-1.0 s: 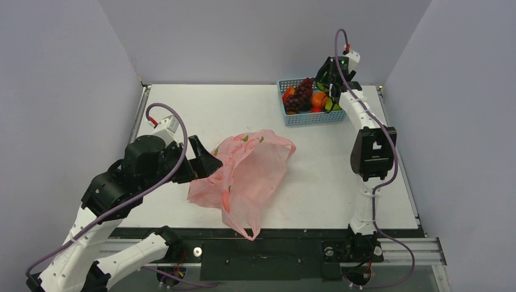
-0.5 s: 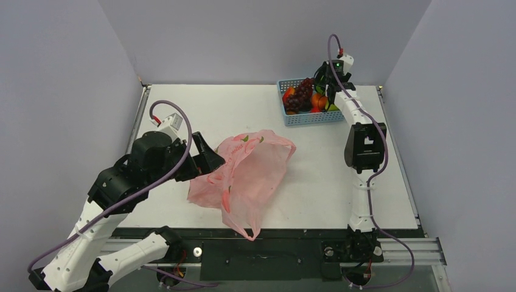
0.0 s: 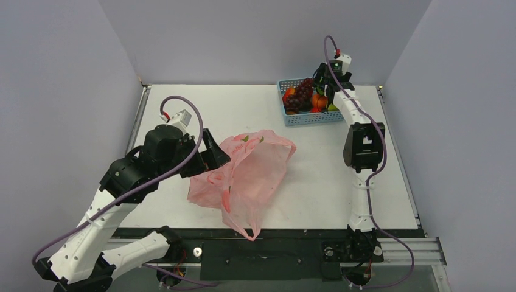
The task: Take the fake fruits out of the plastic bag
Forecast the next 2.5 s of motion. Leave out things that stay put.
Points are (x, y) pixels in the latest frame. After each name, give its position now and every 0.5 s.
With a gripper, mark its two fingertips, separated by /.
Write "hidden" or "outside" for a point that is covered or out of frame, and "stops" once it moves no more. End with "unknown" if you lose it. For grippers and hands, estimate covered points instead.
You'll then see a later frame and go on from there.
robot's left gripper: (206, 165)/(228, 158) (207, 163)/(229, 158) (204, 162)/(224, 159) (198, 148)/(215, 150) (169, 150)/(185, 161) (160, 149)/(176, 162)
robot's right gripper: (317, 81)/(332, 87) (318, 78)/(336, 84) (331, 80)/(352, 91) (344, 121)/(366, 133) (375, 153)/(395, 163) (389, 164)/(407, 175)

